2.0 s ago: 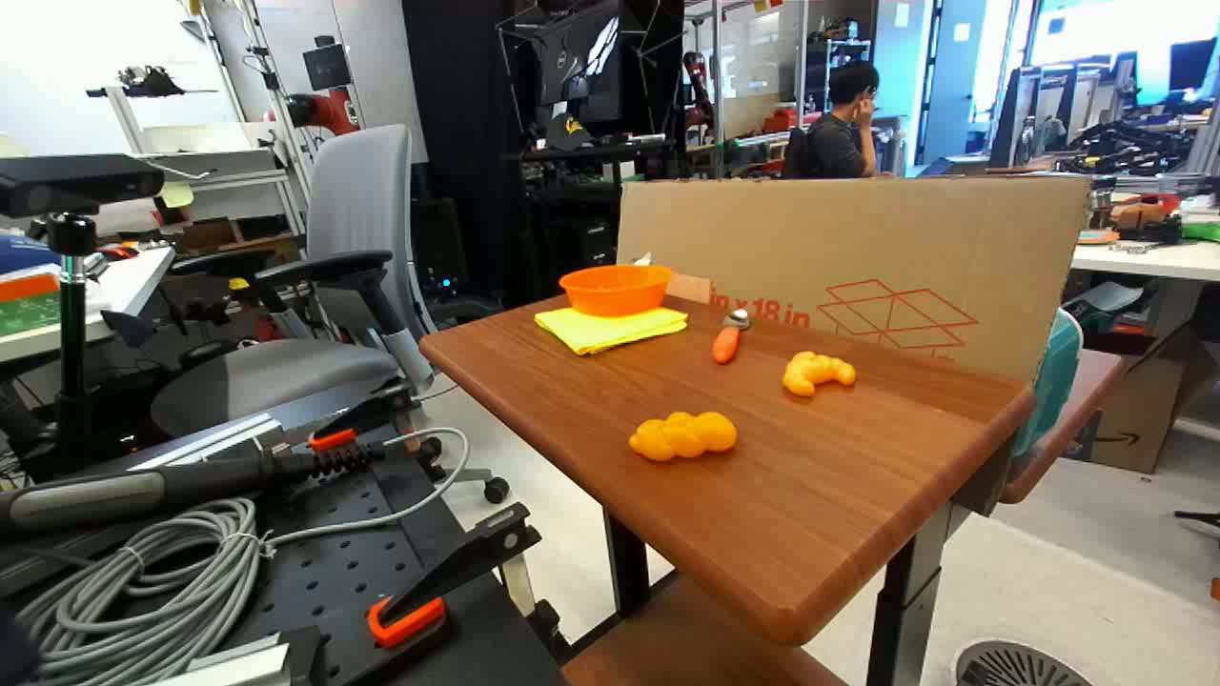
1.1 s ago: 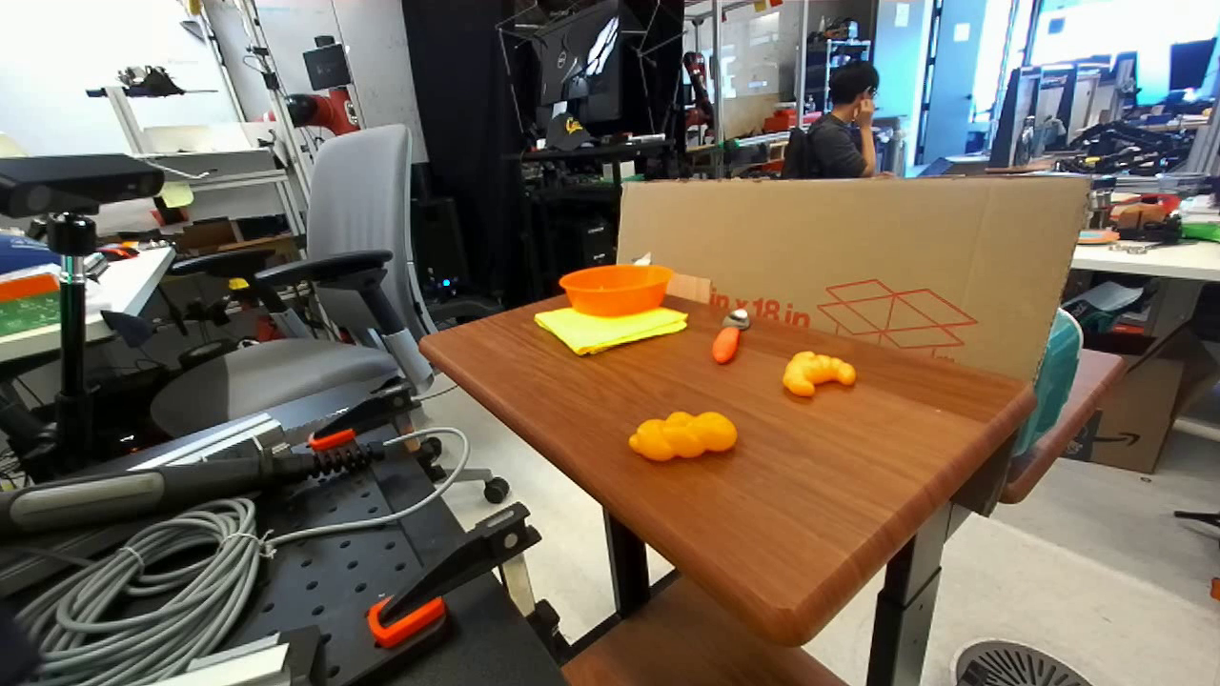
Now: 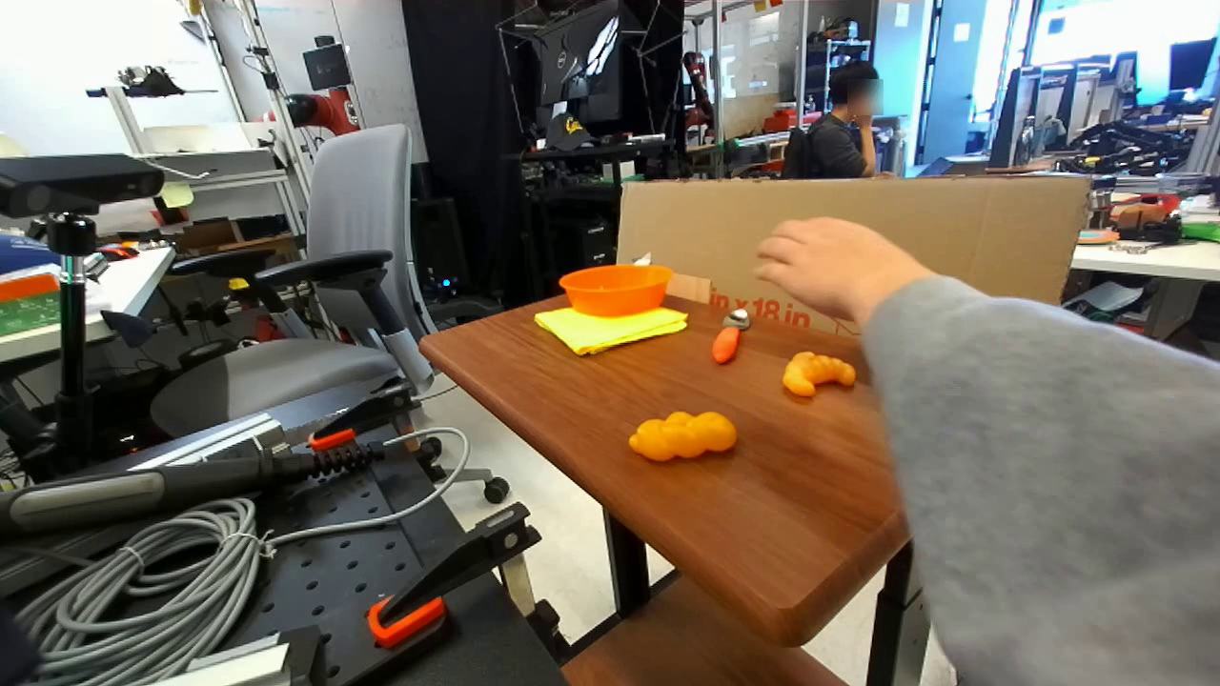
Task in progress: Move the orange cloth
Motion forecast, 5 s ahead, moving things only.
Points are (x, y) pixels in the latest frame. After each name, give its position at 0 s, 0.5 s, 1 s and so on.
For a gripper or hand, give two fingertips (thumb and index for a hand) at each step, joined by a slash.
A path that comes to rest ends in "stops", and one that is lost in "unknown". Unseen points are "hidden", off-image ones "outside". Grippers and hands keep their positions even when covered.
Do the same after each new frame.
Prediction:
orange plastic bowl: (616, 290) (612, 290) (589, 290) (835, 307) (988, 384) (917, 377) stops
human hand: (757, 272)/(759, 248) (636, 279)/(625, 267) (618, 290)/(627, 272) (873, 288)/(889, 301) (1048, 390)/(1078, 396) (997, 396)/(1033, 383) outside outside outside outside outside

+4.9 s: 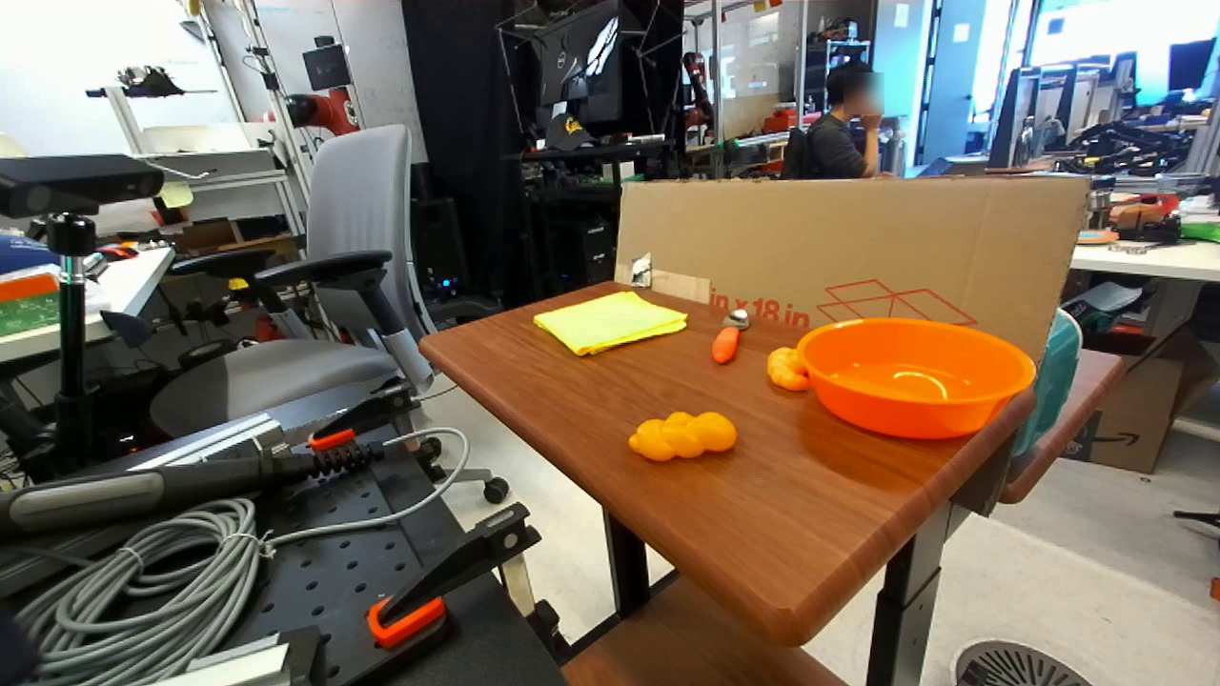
folded yellow cloth: (610, 322) (610, 322) (610, 322) (610, 322) (610, 322) (610, 322) (616, 323) (624, 325) (640, 330) (656, 341) (657, 352)
gripper: outside (510, 107)/(469, 102) (521, 227)/(487, 209) (562, 249)/(531, 230) (589, 271)/(561, 250) (603, 302)/(579, 280) (619, 333)/(596, 311) (628, 334)/(604, 313) (651, 340)/(626, 319) (678, 375)/(649, 352) (685, 381)/(652, 357)

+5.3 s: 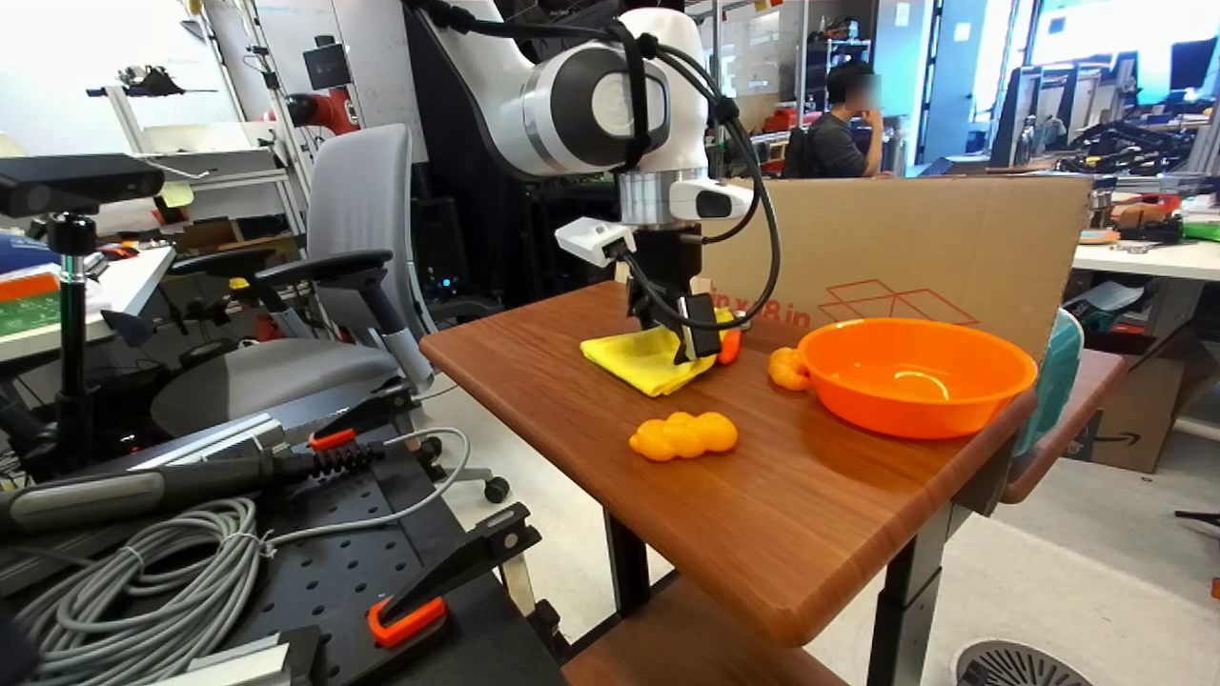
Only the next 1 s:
folded yellow cloth: (654, 356) (668, 382) (677, 400)
toy braided bread: (682, 436) (684, 438) (707, 461)
orange-handled spoon: (732, 339) (754, 357) (774, 366)
gripper: (687, 388)/(653, 363) (710, 418)/(667, 385) (723, 432)/(676, 393)

